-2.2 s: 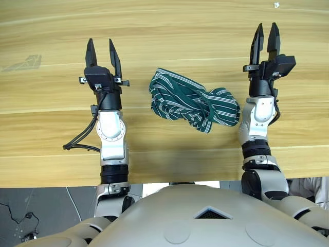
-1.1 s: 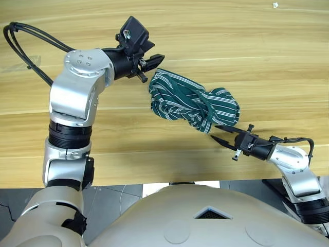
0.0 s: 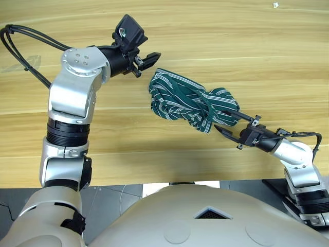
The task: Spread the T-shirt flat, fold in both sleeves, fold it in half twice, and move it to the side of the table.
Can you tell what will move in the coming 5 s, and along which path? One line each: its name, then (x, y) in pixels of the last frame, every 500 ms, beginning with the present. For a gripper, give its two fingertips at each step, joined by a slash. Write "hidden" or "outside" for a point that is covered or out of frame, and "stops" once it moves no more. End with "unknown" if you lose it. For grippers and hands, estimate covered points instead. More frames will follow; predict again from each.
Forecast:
green striped T-shirt: (191, 101) (191, 101) (191, 100) (193, 98) (193, 99) (192, 100) (191, 100) (191, 94) (190, 58) (193, 99) (187, 41)
left gripper: (148, 39)/(161, 54) (147, 37)/(160, 52) (146, 37)/(159, 52) (150, 42)/(163, 56) (163, 53)/(172, 67) (164, 64)/(171, 76) (165, 73)/(169, 81) (164, 66)/(166, 70) (134, 17)/(135, 18) (144, 86)/(145, 89) outside
right gripper: (213, 125)/(223, 109) (209, 121)/(218, 110) (217, 105)/(219, 102) (228, 82)/(229, 77) (226, 88)/(227, 83) (224, 90)/(225, 85) (222, 91)/(224, 86) (228, 83)/(230, 78) (264, 23)/(267, 22) (257, 96)/(257, 91) outside

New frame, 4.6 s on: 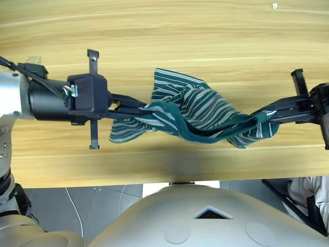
green striped T-shirt: (194, 113) (185, 23) (179, 38) (174, 59) (178, 104) (180, 110) (181, 113) stops
left gripper: (150, 107)/(150, 112) outside outside (156, 110)/(155, 112) (149, 153)/(148, 156) (144, 146)/(140, 163) (137, 141)/(134, 161) (124, 139)/(130, 147) (111, 137)/(126, 133) (107, 135)/(117, 132) (109, 133)/(112, 132)
right gripper: (252, 119)/(251, 114) outside outside (210, 76)/(210, 72) (217, 153)/(217, 149) (221, 164)/(219, 151) (228, 144)/(230, 129) (243, 80)/(255, 71) (257, 15)/(281, 12) (258, 3)/(284, 0) (257, 6)/(282, 0)

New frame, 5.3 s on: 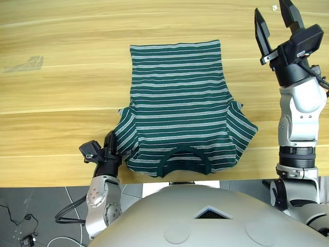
left gripper: (111, 131)/(114, 131) (105, 126)/(115, 124) (103, 127)/(117, 123) (111, 131)/(121, 127) (124, 126)/(131, 123) (137, 121)/(140, 120) (160, 124)/(163, 125) (168, 126)/(172, 129) (132, 110)/(139, 112) (72, 84)/(83, 83) (71, 84)/(83, 82)
right gripper: (257, 8)/(280, 0) (255, 9)/(278, 0) (253, 10)/(276, 0) (253, 11)/(275, 0) (252, 13)/(274, 1) (251, 15)/(272, 1) (249, 18)/(271, 4) (248, 21)/(269, 8) (252, 55)/(268, 45) (258, 109)/(267, 104) (251, 128)/(256, 125)

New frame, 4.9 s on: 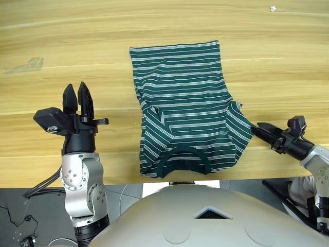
green striped T-shirt: (186, 111) (186, 111) (185, 110) (181, 109) (181, 109) (181, 109) (181, 109) (181, 109) (181, 109) (181, 108) (178, 105)
left gripper: (70, 83)/(82, 81) (73, 85)/(85, 83) (79, 87)/(91, 86) (89, 90)/(101, 89) (93, 91)/(104, 91) (109, 108)/(116, 112) (127, 129)/(130, 137) (146, 150)/(144, 163) (144, 155)/(144, 162) (139, 151)/(139, 153) (127, 131)/(127, 134)
right gripper: (250, 128)/(257, 123) (252, 131)/(254, 129) (242, 129)/(244, 127) (211, 131)/(213, 128) (206, 138)/(209, 130) (212, 142)/(216, 139) (221, 145)/(225, 149) (231, 148)/(234, 160) (230, 149)/(232, 156) (231, 142)/(232, 144) (233, 122)/(234, 121)

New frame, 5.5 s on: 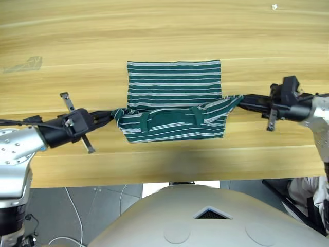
green striped T-shirt: (176, 103) (175, 97) (174, 92) (174, 86) (193, 92) (211, 99) (203, 107) (194, 109) (185, 110) stops
left gripper: (115, 112)/(116, 115) (104, 86)/(107, 88) (92, 59)/(97, 61) (81, 32)/(88, 33) (88, 43)/(95, 45) (95, 53)/(103, 57) (104, 62)/(112, 67) (112, 71)/(120, 77) (120, 80)/(127, 87) (138, 121)/(140, 128) (151, 143)/(149, 151)
right gripper: (235, 102)/(236, 97) (226, 86)/(228, 80) (216, 71)/(220, 63) (207, 56)/(212, 46) (227, 80)/(231, 71) (244, 107)/(247, 98) (236, 117)/(238, 107) (231, 112)/(235, 102) (227, 107)/(232, 96) (227, 128)/(229, 131) (220, 138)/(221, 149)

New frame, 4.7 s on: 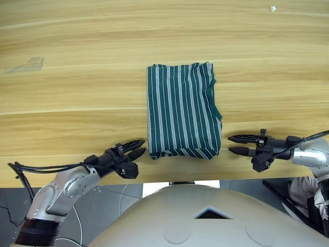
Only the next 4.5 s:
green striped T-shirt: (184, 111) (184, 111) (184, 114) (185, 117) (184, 124) (180, 120) (169, 103) (159, 97) (156, 96) (160, 89)
left gripper: (145, 140)/(146, 148) (155, 144)/(152, 153) (154, 147)/(152, 154) (153, 150)/(153, 155) (150, 152)/(150, 156) (144, 122)/(145, 128) (133, 81)/(135, 87) (117, 67)/(120, 70) (90, 45)/(94, 46) (83, 39)/(89, 39)
right gripper: (228, 138)/(228, 149) (215, 138)/(217, 149) (217, 143)/(218, 151) (219, 147)/(220, 153) (225, 147)/(225, 147) (221, 119)/(222, 113) (211, 86)/(213, 79) (212, 71)/(216, 62) (177, 80)/(181, 69) (153, 87)/(158, 77)

